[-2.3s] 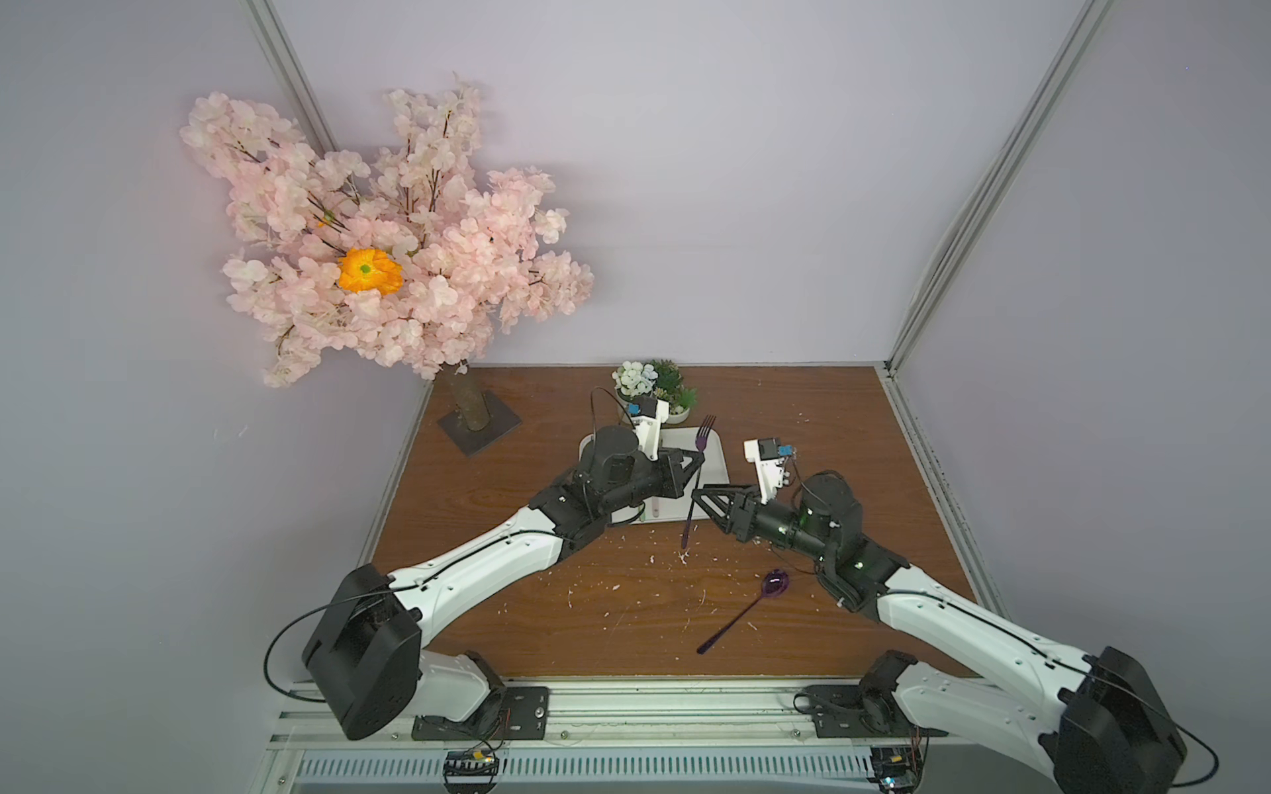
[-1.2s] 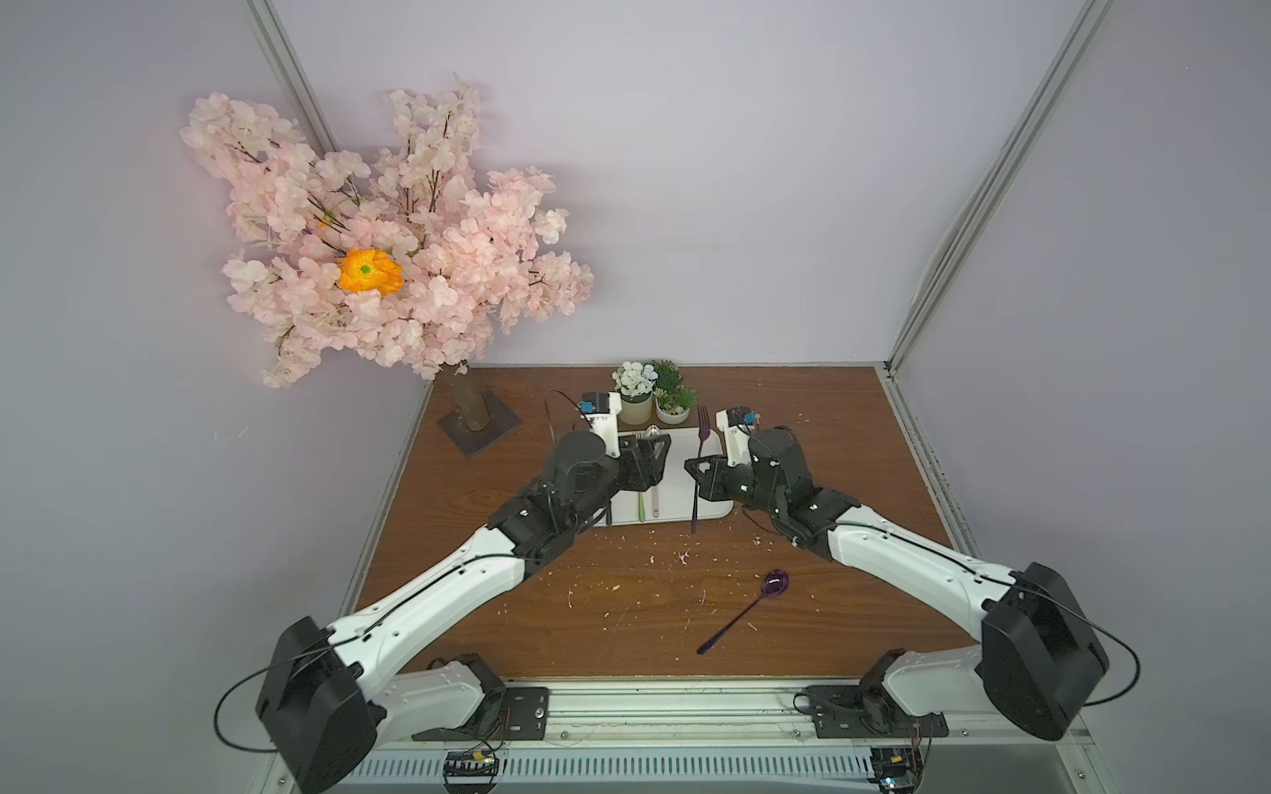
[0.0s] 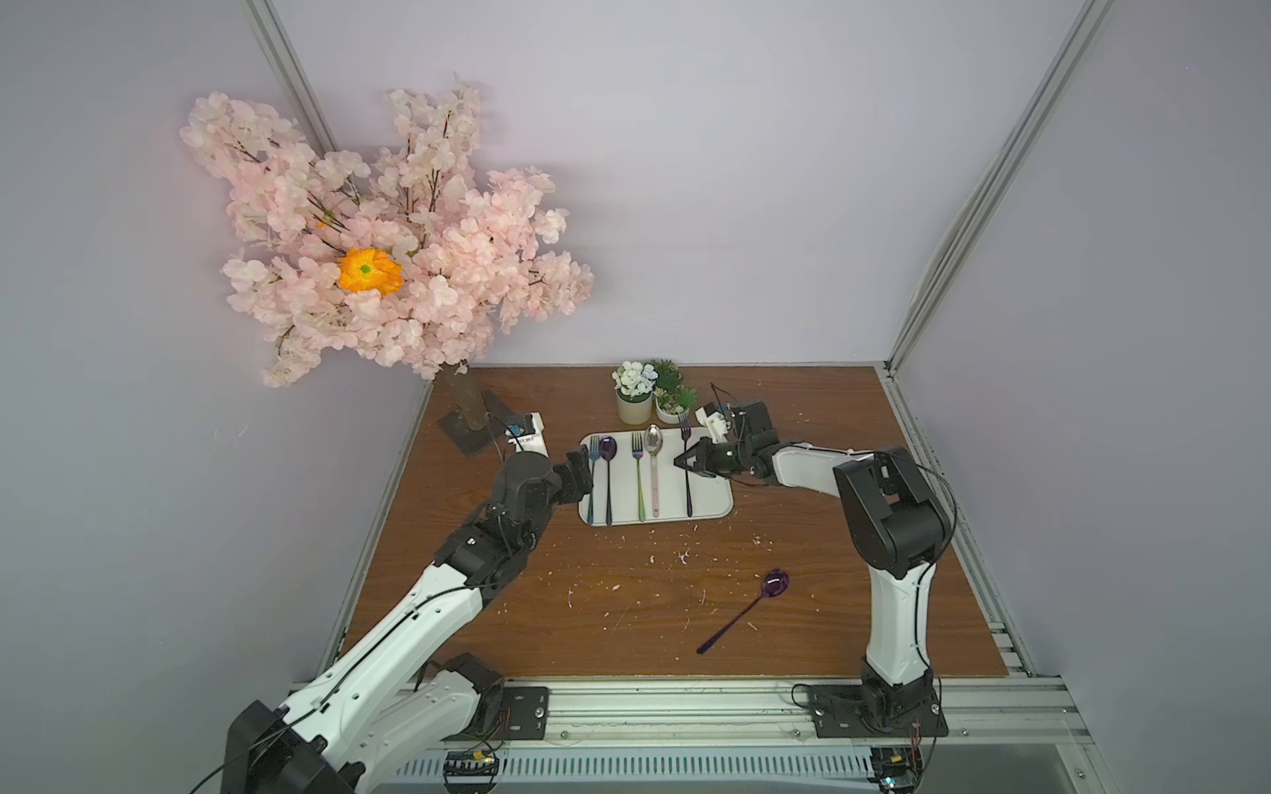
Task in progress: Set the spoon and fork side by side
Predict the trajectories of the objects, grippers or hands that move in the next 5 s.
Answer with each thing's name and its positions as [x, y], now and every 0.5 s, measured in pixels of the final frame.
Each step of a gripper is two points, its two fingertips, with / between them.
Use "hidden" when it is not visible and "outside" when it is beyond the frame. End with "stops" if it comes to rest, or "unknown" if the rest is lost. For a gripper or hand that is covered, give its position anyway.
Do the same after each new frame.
dark purple spoon: [747, 607] [747, 607] [747, 607] [747, 607] [747, 607] [747, 607] [747, 607] [746, 606] [746, 600] [734, 551] [716, 494]
robot's left gripper: [545, 456]/[584, 449] [545, 456]/[584, 449] [544, 456]/[584, 449] [545, 456]/[585, 450] [619, 487]/[658, 498] [720, 587]/[746, 621] [726, 608]/[745, 632] [733, 616]/[737, 621] [736, 613]/[736, 613] [742, 577]/[742, 577] [723, 496]/[723, 496]
robot's right gripper: [677, 459]/[677, 459] [678, 461]/[679, 461] [681, 463]/[685, 465] [690, 460]/[697, 464] [748, 425]/[767, 427] [822, 405]/[842, 408] [838, 409]/[855, 412] [846, 409]/[863, 412] [861, 411]/[877, 414] [883, 420]/[897, 424] [861, 430]/[874, 433]

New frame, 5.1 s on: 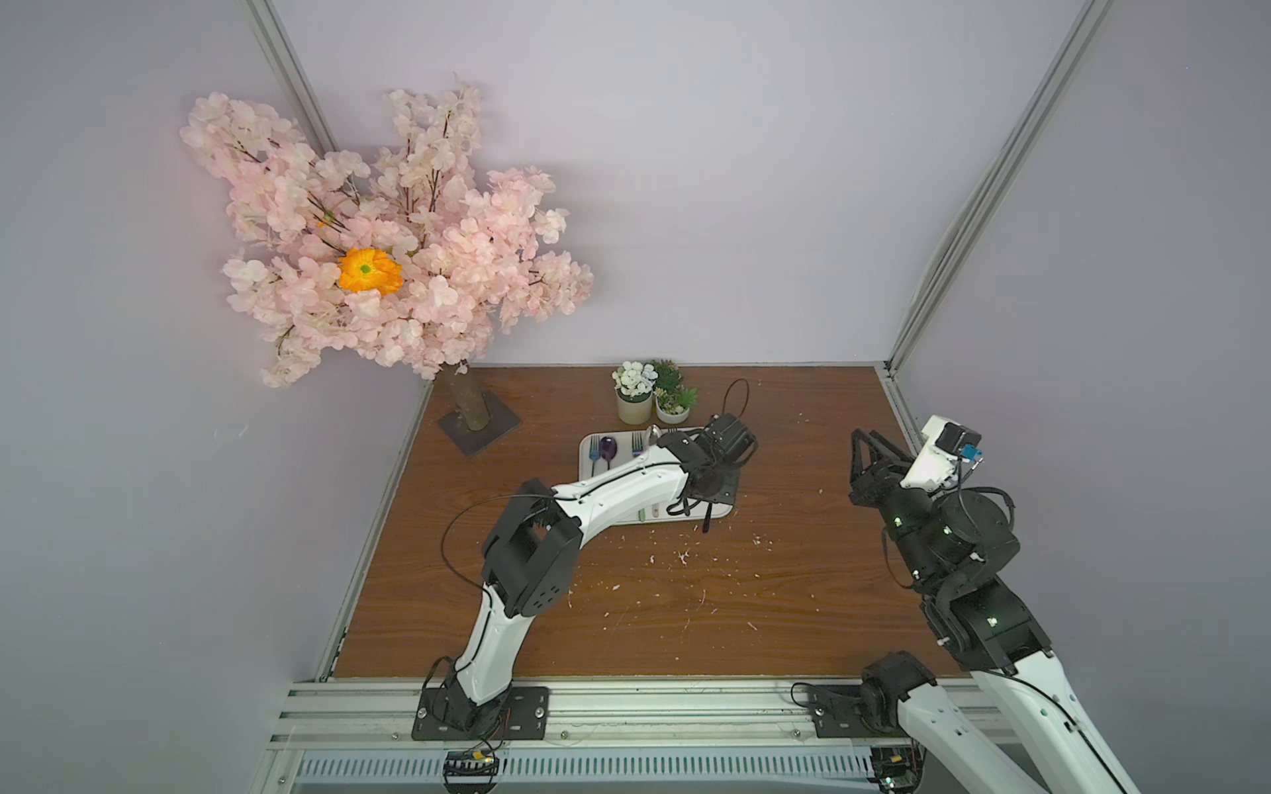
robot's left gripper: [715, 486]/[715, 486] [705, 467]/[705, 467] [700, 469]/[700, 469] [698, 475]/[701, 475] [695, 477]/[704, 476] [676, 419]/[706, 414] [556, 469]/[594, 459] [503, 503]/[540, 483] stops
robot's right gripper: [857, 431]/[870, 434] [838, 439]/[849, 441] [836, 441]/[847, 443] [837, 441]/[849, 442] [837, 444]/[849, 446] [815, 442]/[841, 446] [752, 439]/[787, 439] [689, 467]/[719, 460] [693, 493]/[727, 482] stops

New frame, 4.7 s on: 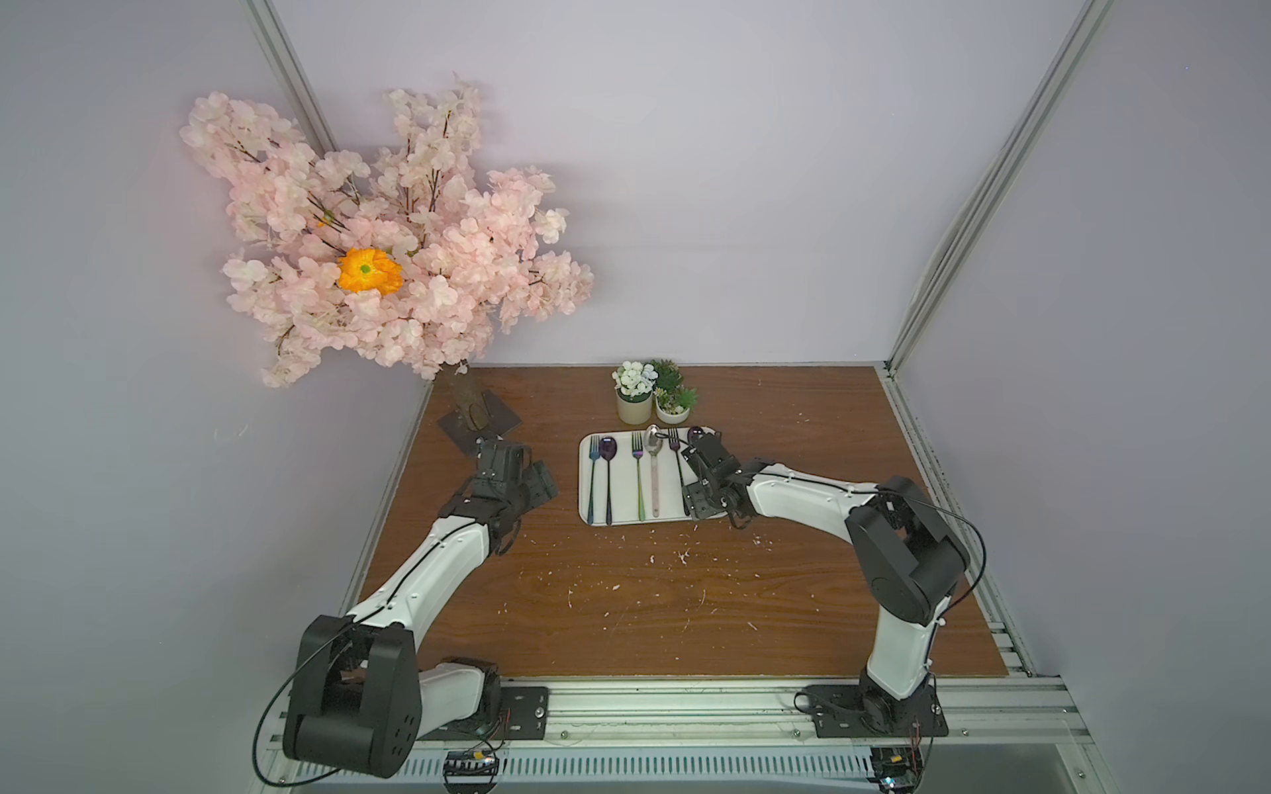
robot's left gripper: [509, 496]/[547, 477] [509, 497]/[547, 478] [509, 497]/[547, 478] [510, 499]/[548, 480] [510, 499]/[548, 480] [513, 499]/[552, 481] [541, 506]/[578, 488] [565, 507]/[600, 491] [478, 474]/[528, 456] [462, 484]/[513, 470] [459, 481]/[510, 465]
robot's right gripper: [695, 497]/[727, 487] [696, 500]/[727, 489] [697, 499]/[727, 489] [699, 499]/[726, 490] [700, 498]/[726, 490] [694, 478]/[731, 466] [687, 486]/[728, 466] [689, 491]/[730, 469] [778, 455]/[827, 453] [796, 454]/[846, 453] [766, 463]/[814, 453]

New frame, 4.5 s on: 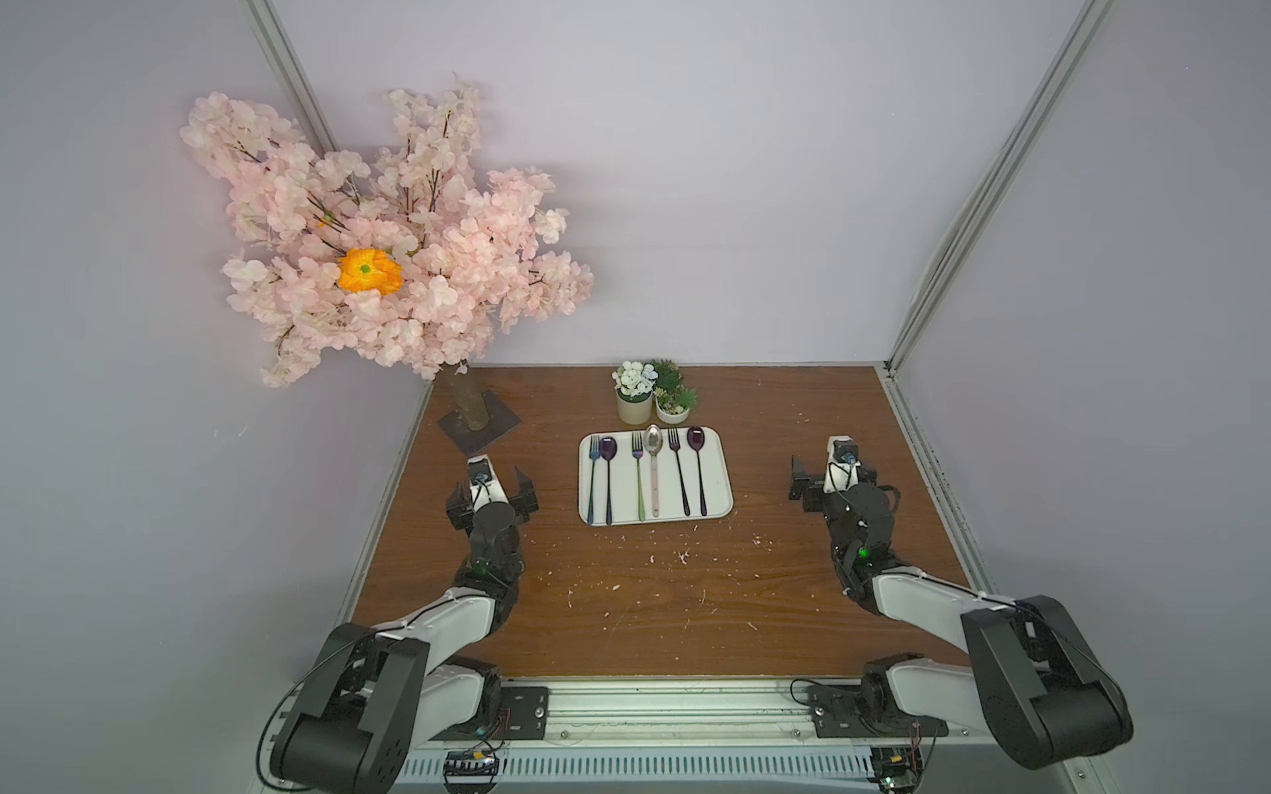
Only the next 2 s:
robot's right gripper: [796, 454]/[846, 453] [766, 463]/[814, 453] [803, 462]/[854, 460] stops

